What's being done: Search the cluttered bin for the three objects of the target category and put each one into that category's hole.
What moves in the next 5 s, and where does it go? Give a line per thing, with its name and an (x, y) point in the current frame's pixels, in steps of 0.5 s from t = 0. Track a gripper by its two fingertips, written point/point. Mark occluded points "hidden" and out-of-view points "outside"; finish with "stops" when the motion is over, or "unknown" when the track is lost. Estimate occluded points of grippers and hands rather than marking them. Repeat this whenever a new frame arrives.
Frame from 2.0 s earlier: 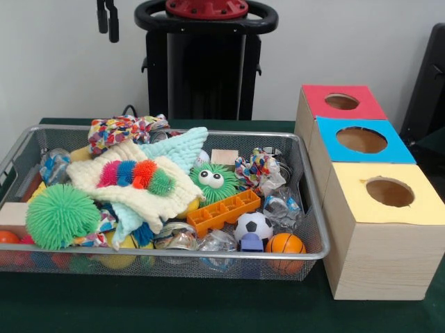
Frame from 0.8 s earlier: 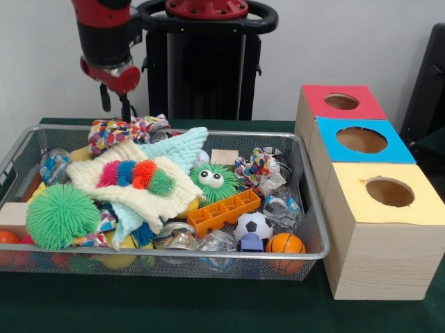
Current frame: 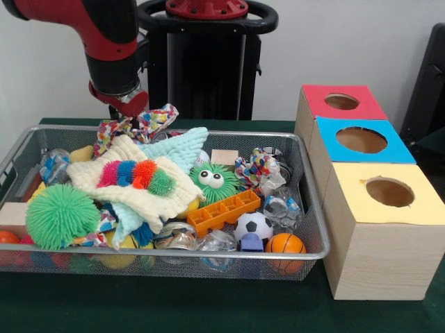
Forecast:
polka-dot cloth: (133, 130) (127, 137) (127, 137) (127, 137) (132, 133) (133, 133) (131, 129) (126, 126) (122, 130) stops
green googly-eyed puffer ball: (63, 216) (63, 216) (63, 216) (63, 216) (63, 216) (63, 218) (61, 219) (51, 218) (24, 221) (29, 223) (29, 223)
gripper: (132, 136)/(116, 127) (134, 152)/(120, 142) (134, 152)/(120, 142) (134, 151)/(120, 141) (135, 147)/(121, 137) (133, 145)/(121, 137) (131, 137)/(119, 129) (117, 120)/(117, 120) (123, 124)/(105, 114) (126, 127)/(108, 118) (134, 132)/(116, 124)

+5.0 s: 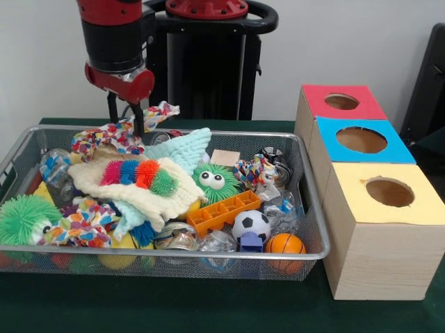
polka-dot cloth: (122, 132) (124, 139) (127, 146) (130, 142) (170, 117) (210, 152) (209, 180) (197, 177) (158, 160) (128, 157) (115, 165)
cream knitted cloth: (136, 185) (136, 187) (137, 189) (136, 187) (135, 182) (135, 182) (134, 182) (127, 180) (122, 180) (125, 181) (127, 182)
multicolored spiky caterpillar toy: (138, 175) (139, 175) (140, 176) (140, 176) (140, 176) (140, 176) (140, 176) (133, 176) (114, 176) (109, 177) (109, 180)
gripper: (134, 132)/(115, 123) (145, 164)/(127, 156) (133, 170)/(133, 170) (136, 157)/(136, 157) (177, 129)/(177, 129) (221, 171)/(221, 171) (235, 179)/(212, 174) (208, 179)/(185, 173) (138, 170)/(121, 163) (107, 169)/(90, 161) (105, 181)/(87, 173)

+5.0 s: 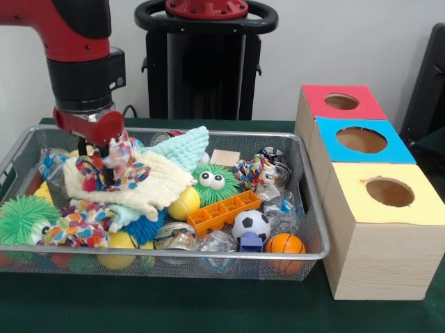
polka-dot cloth: (115, 165) (104, 205) (109, 207) (113, 204) (127, 185) (172, 147) (206, 142) (235, 127) (253, 110) (254, 110) (242, 123)
cream knitted cloth: (127, 182) (122, 187) (125, 190) (126, 190) (132, 190) (132, 189) (148, 189) (173, 175) (197, 159) (199, 155) (187, 161)
multicolored spiky caterpillar toy: (109, 180) hidden hidden hidden (140, 180) (151, 166) (179, 158) (203, 145) (218, 128) (220, 126) (213, 135)
light blue knitted cloth: (155, 175) (159, 180) (161, 180) (161, 181) (161, 182) (154, 185) stops
green googly-eyed puffer ball: (29, 223) (29, 223) (31, 224) (31, 224) (32, 224) (38, 223) (47, 217) stops
crumpled polka-dot cloth: (78, 227) (82, 232) (94, 232) (94, 232) (92, 230) (91, 226) (91, 224) (96, 221) stops
crushed plastic bottle: (56, 171) (49, 172) (47, 176) stops
gripper: (105, 183)/(87, 175) (120, 226)/(102, 219) (124, 233)/(110, 228) (119, 226)/(119, 226) (121, 193)/(121, 193) (139, 157)/(139, 157) (167, 152)/(167, 152) (194, 134)/(194, 134) (210, 115)/(210, 115) (209, 111)/(209, 111) (200, 118)/(200, 118)

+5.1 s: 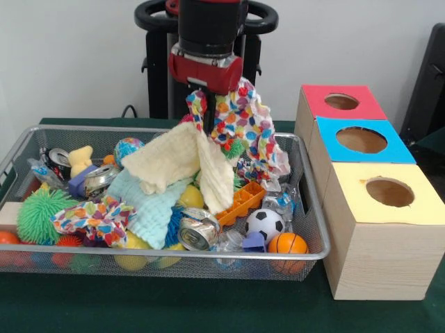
polka-dot cloth: (240, 126) (225, 176) (234, 180) (243, 179) (242, 177) (239, 175) stops
cream knitted cloth: (184, 162) (186, 188) (189, 187) (192, 187) (190, 187) stops
multicolored spiky caterpillar toy: (212, 137) hidden (211, 177) (212, 177) (211, 176) (212, 173) stops
gripper: (200, 122)/(200, 122) (197, 180)/(197, 180) (202, 191)/(199, 190) (214, 194)/(194, 189) (211, 189)/(191, 184) (206, 142)/(186, 136) (182, 114)/(162, 107) (107, 129)/(94, 121) (87, 130)/(75, 122) (88, 135)/(72, 130) (105, 140)/(87, 136)

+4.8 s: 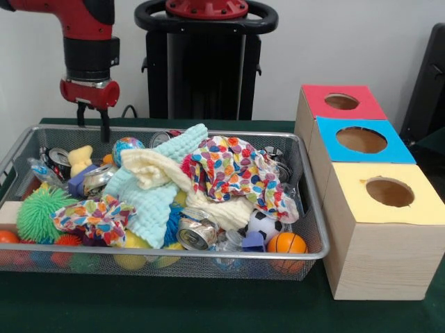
blue globe ball: (129, 153) (129, 153) (129, 153) (129, 153) (129, 153) (129, 153) (129, 153) (129, 153) (129, 153) (130, 153) (120, 154)
gripper: (100, 139)/(82, 135) (105, 139)/(87, 135) (103, 128)/(86, 123) (96, 102)/(79, 96) (89, 97)/(71, 92) (93, 86)/(76, 80) (95, 75)/(78, 68) (115, 107)/(97, 102) (143, 137)/(125, 134) (150, 150)/(132, 147) (133, 148)/(115, 147)

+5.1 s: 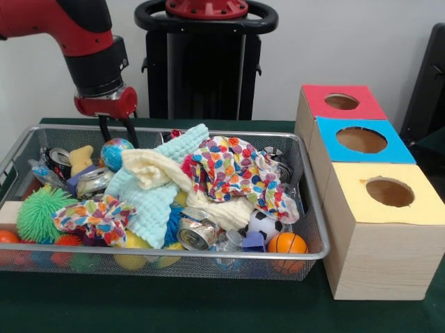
crumpled polka-dot cloth: (95, 219) (95, 219) (95, 219) (95, 228) (98, 228) (103, 228) (105, 228) (102, 228) (97, 223) stops
blue globe ball: (118, 155) (111, 155) (107, 157) (103, 173) (108, 184) (99, 185) (85, 181) (67, 174) (55, 187) (55, 191) (55, 191)
yellow toy bear: (81, 161) (81, 161) (81, 161) (80, 162) (78, 169) (72, 169) (74, 162) (92, 159) stops
crushed silver can: (96, 184) (95, 187) (93, 189) (91, 203) (89, 206) (87, 207) (86, 205) (86, 200) (89, 192) stops
purple block: (81, 180) (81, 180) (81, 181) (81, 183) (79, 182) (70, 180) (61, 176) (76, 180) (78, 176) stops
crushed plastic bottle: (47, 176) (47, 176) (47, 176) (47, 176) (48, 173) (47, 164) (38, 170) (33, 179) stops
gripper: (131, 147)/(113, 146) (122, 147)/(102, 148) (113, 149)/(94, 149) (113, 174)/(92, 174) (124, 193)/(104, 194) (113, 194)/(94, 193) (93, 188)/(73, 186) (69, 175)/(48, 173) (50, 165)/(28, 162) (50, 163)/(29, 159) (63, 159)/(43, 156)

